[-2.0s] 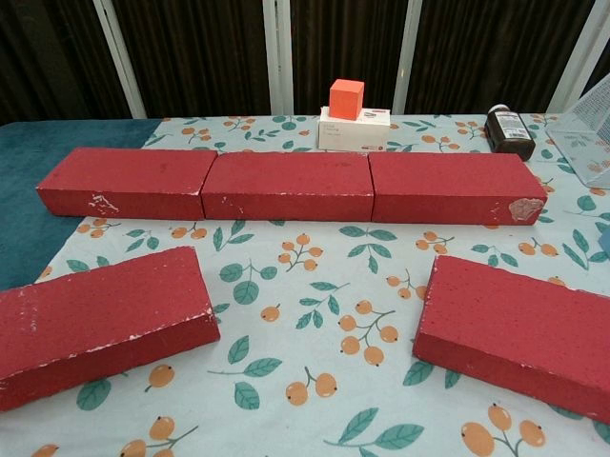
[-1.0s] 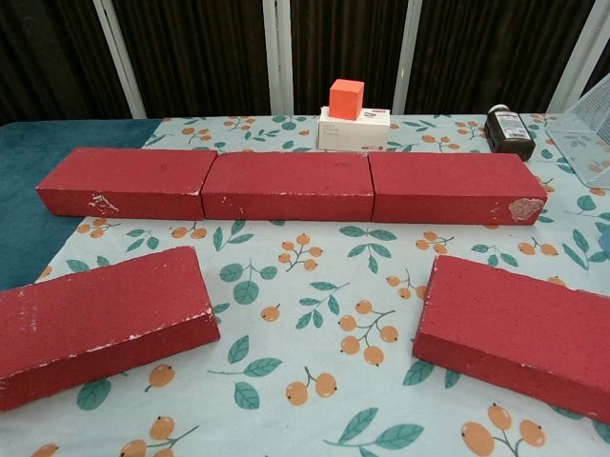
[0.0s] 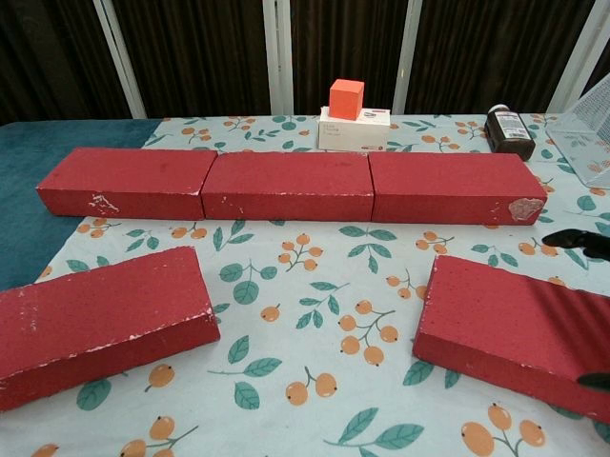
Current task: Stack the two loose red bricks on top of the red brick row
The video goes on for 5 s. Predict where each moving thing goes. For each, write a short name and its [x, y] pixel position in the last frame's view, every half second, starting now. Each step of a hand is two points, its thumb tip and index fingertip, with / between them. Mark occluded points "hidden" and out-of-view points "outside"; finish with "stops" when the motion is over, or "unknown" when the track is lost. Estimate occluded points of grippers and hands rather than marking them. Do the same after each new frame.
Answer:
red brick: [543, 335] [543, 335] [543, 335] [540, 319] [515, 132] [422, 103] [363, 130] [355, 141] [359, 145] [368, 146] [371, 151]
right robot hand: [579, 380]/[543, 240] [534, 382]/[506, 254] [530, 385]/[505, 263] [526, 366]/[507, 255] [508, 178]/[499, 65] [403, 133]/[387, 52] [352, 158]/[328, 90] [344, 167]/[322, 103] [350, 169]/[326, 109] [357, 169]/[335, 110] [360, 173]/[337, 116]

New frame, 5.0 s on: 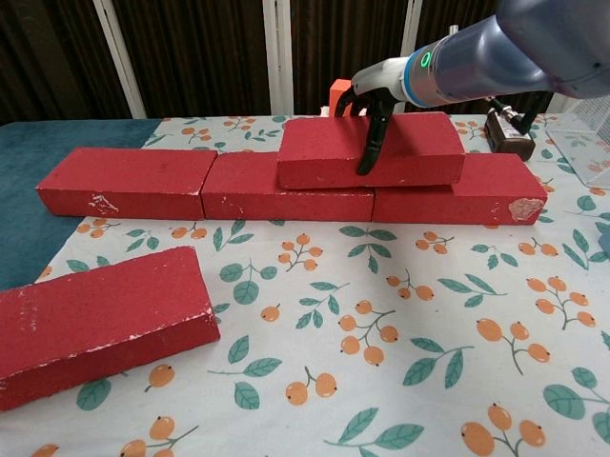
right robot hand: [360, 173]/[337, 116] [363, 176]/[341, 120] [363, 180]/[341, 123] [364, 181]/[341, 124] [365, 183]/[341, 125] [365, 181]/[340, 121] [363, 167]/[336, 105] [397, 109]/[369, 29] outside outside outside

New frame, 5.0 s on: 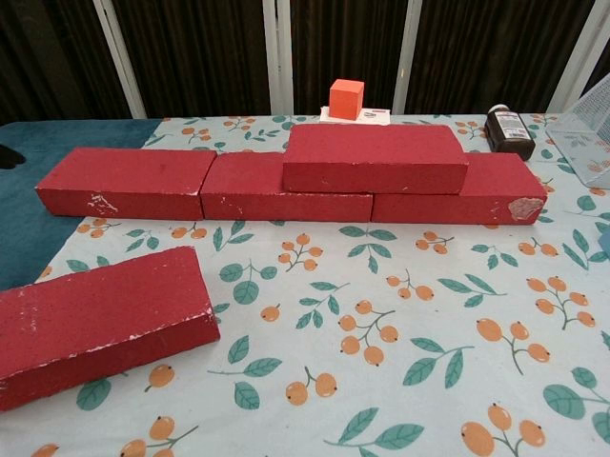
red brick: [88, 323] [88, 323] [88, 323] [87, 322] [88, 325] [87, 327] [87, 327] [87, 323] [86, 273] [126, 173] [159, 109]
left robot hand: [0, 262]/[24, 160] [67, 324]/[122, 214] [87, 358]/[139, 248] [96, 368]/[145, 260] [96, 364]/[143, 258] [87, 367]/[135, 254] [84, 371]/[132, 259] [88, 363]/[134, 253] [88, 308]/[132, 205] [120, 194]/[179, 112] [156, 127]/[203, 55]

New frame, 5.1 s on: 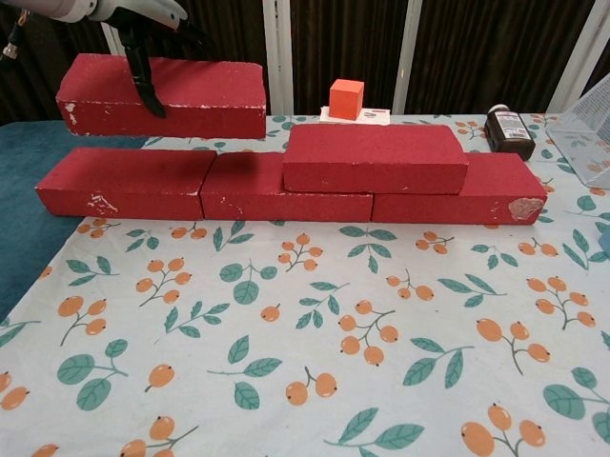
red brick: [165, 98] [173, 113] [180, 124] [187, 131] [188, 137] [189, 144] [192, 150] [195, 152] [198, 153] stops
left robot hand: [163, 116]/[207, 46] [169, 132]/[216, 66] [174, 144]/[218, 72] [178, 150]/[229, 80] [178, 155]/[235, 93] [180, 162]/[235, 99] [183, 168]/[238, 106] [186, 169]/[243, 111] [190, 170]/[247, 116] [191, 172]/[248, 120] [190, 173]/[247, 122]

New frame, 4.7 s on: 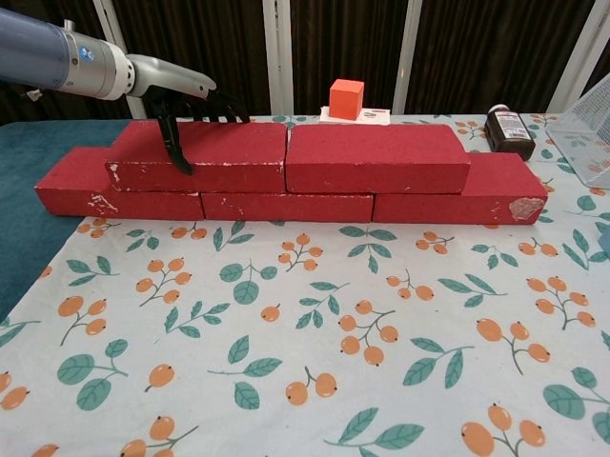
left robot hand: [191, 173]/[248, 122] [190, 173]/[246, 122] [191, 171]/[248, 120] [185, 161]/[238, 103] [152, 146]/[199, 83] [84, 135]/[122, 77] [70, 167]/[112, 120] [79, 175]/[122, 133] [88, 176]/[131, 134] [72, 160]/[106, 114] outside

